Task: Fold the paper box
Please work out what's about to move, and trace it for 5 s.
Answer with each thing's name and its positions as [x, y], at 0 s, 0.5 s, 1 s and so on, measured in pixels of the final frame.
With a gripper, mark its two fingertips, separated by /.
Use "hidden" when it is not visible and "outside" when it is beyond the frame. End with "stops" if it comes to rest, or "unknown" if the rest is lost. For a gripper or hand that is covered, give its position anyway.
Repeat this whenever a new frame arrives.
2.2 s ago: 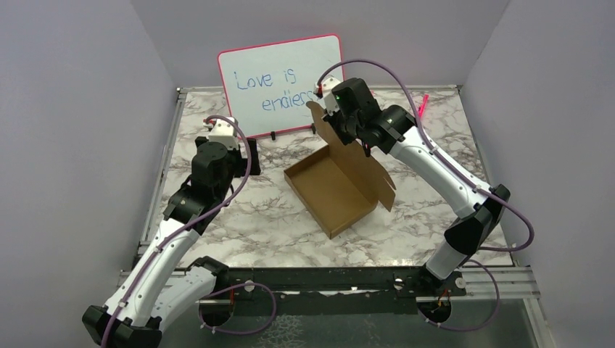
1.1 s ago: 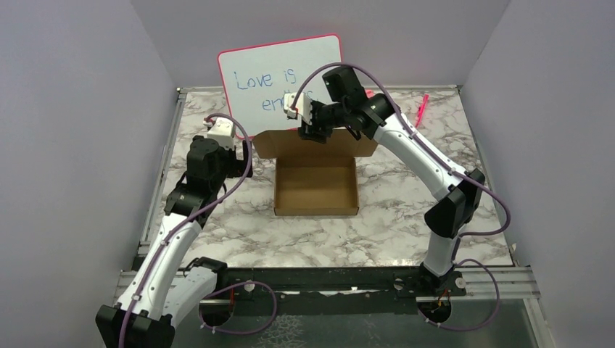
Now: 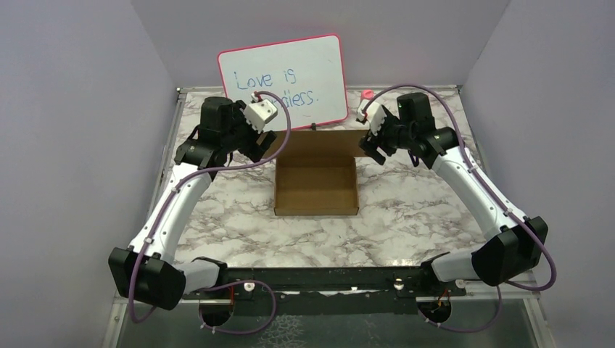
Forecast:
robot's left gripper: [250, 126]/[269, 145] [257, 134]/[265, 146] [264, 136]/[267, 144] [267, 143]/[268, 145] [268, 143]/[268, 143] [268, 139]/[268, 139] [274, 139]/[274, 139] [275, 139]/[276, 139] [277, 135]/[278, 135] [277, 129]/[279, 129] [279, 131]/[283, 131]
robot's right gripper: [366, 152]/[378, 131] [369, 142]/[375, 132] [369, 141]/[371, 136] [367, 142]/[368, 139] [364, 137]/[364, 137] [362, 137]/[362, 137] [364, 140]/[364, 140] [364, 144]/[364, 144] [364, 142]/[364, 142] [362, 134]/[362, 134] [359, 132]/[361, 133]

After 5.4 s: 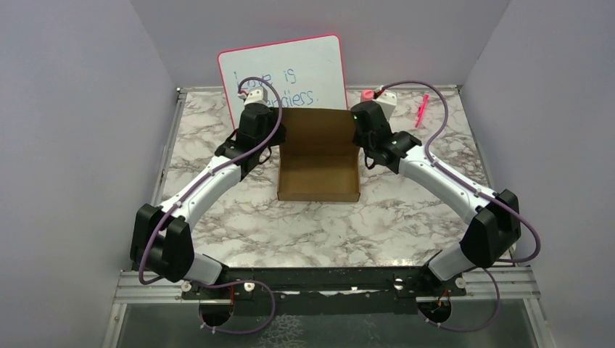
brown cardboard box: [319, 156] [320, 158] [320, 162] [320, 164] [320, 164] [320, 166] [321, 170] [321, 173] [320, 174] stops
robot's left gripper: [280, 130]/[286, 129] [282, 132]/[288, 130] [279, 145]/[287, 143] [270, 148]/[284, 145] [253, 152]/[279, 150] [248, 111]/[278, 109] [257, 125]/[283, 126] [258, 155]/[282, 156] [262, 175]/[284, 174] [263, 182]/[284, 180] [264, 194]/[284, 191]
robot's right gripper: [359, 132]/[362, 133] [360, 135]/[362, 136] [360, 144]/[366, 146] [352, 144]/[371, 148] [361, 140]/[391, 139] [356, 112]/[388, 110] [352, 123]/[382, 119] [351, 150]/[379, 145] [352, 168]/[378, 165] [351, 180]/[377, 177] [352, 189]/[376, 187]

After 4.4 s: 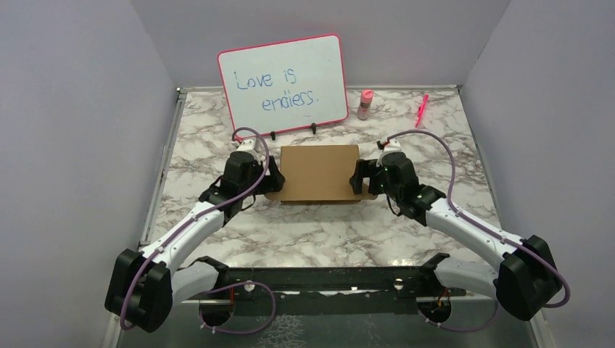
robot's left gripper: [263, 180]/[284, 178] [264, 190]/[284, 187] [266, 193]/[285, 190] [265, 185]/[282, 181] [272, 189]/[286, 186] [277, 188]/[286, 186] [267, 178]/[284, 175] [234, 146]/[264, 146] [215, 161]/[245, 159] stops
robot's right gripper: [352, 179]/[377, 176] [351, 186]/[376, 184] [351, 189]/[375, 187] [355, 182]/[375, 181] [357, 189]/[369, 189] [357, 189]/[364, 189] [350, 182]/[365, 179] [327, 198]/[344, 181] [314, 225]/[319, 197] [318, 213]/[319, 192] [319, 194]/[319, 194]

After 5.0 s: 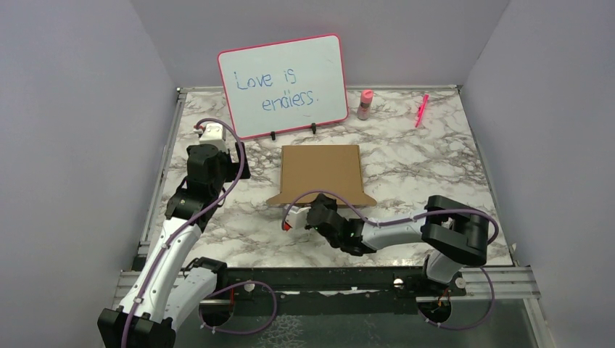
brown cardboard box: [321, 177] [312, 176] [305, 187] [309, 189] [308, 184] stops
robot's left gripper: [214, 160]/[244, 159] [213, 158]/[244, 156] [199, 146]/[233, 143] [202, 153]/[235, 151] [205, 158]/[237, 156] [211, 156]/[243, 157] [222, 148]/[252, 152] [232, 150]/[258, 155] [239, 152]/[261, 157] [247, 155]/[264, 160] [257, 159]/[260, 160]
robot's right gripper: [319, 194]/[319, 194] [310, 189]/[310, 189] [306, 186]/[306, 186] [308, 177]/[308, 177] [305, 165]/[305, 161] [304, 167]/[306, 144] [327, 160]/[340, 138] [359, 160]/[372, 150] [356, 161]/[367, 153] [356, 162]/[358, 160] [355, 161]/[356, 161]

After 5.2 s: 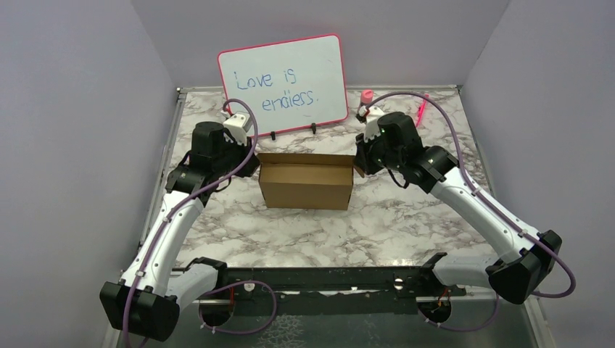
robot's left gripper: [258, 161]/[260, 161] [260, 162]/[262, 162] [261, 163]/[263, 163] [262, 163]/[264, 162] [263, 163]/[264, 163] [262, 164]/[264, 164] [259, 164]/[261, 164] [259, 165]/[260, 165] [260, 170]/[261, 170] [259, 175]/[266, 175] [250, 179]/[269, 178]
robot's right gripper: [354, 161]/[355, 160] [355, 160]/[356, 160] [355, 158]/[356, 159] [353, 158]/[354, 158] [352, 157]/[353, 157] [352, 159]/[353, 159] [351, 159]/[352, 159] [350, 160]/[351, 160] [350, 162]/[351, 162] [348, 170]/[352, 170] [341, 173]/[363, 171]

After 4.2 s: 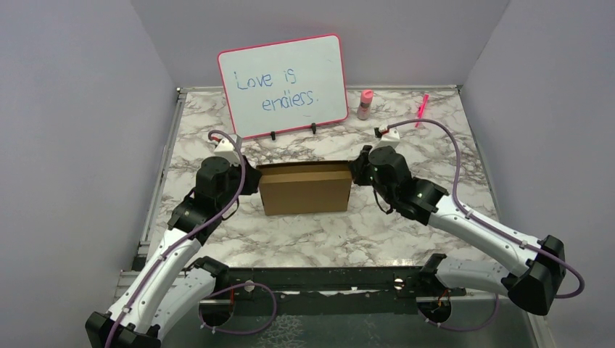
robot's left gripper: [260, 173]/[262, 173] [254, 179]/[267, 179] [247, 174]/[269, 172] [248, 175]/[267, 168] [250, 180]/[261, 172] [254, 184]/[260, 177] [255, 189]/[261, 181] [260, 179]/[266, 172] stops
robot's right gripper: [350, 165]/[351, 165] [346, 173]/[357, 173] [339, 169]/[363, 166] [347, 157]/[370, 159] [345, 165]/[361, 169] [342, 173]/[352, 176] [341, 175]/[348, 176] [345, 170]/[350, 171] [345, 169]/[351, 170] [344, 166]/[349, 166] [341, 162]/[346, 163]

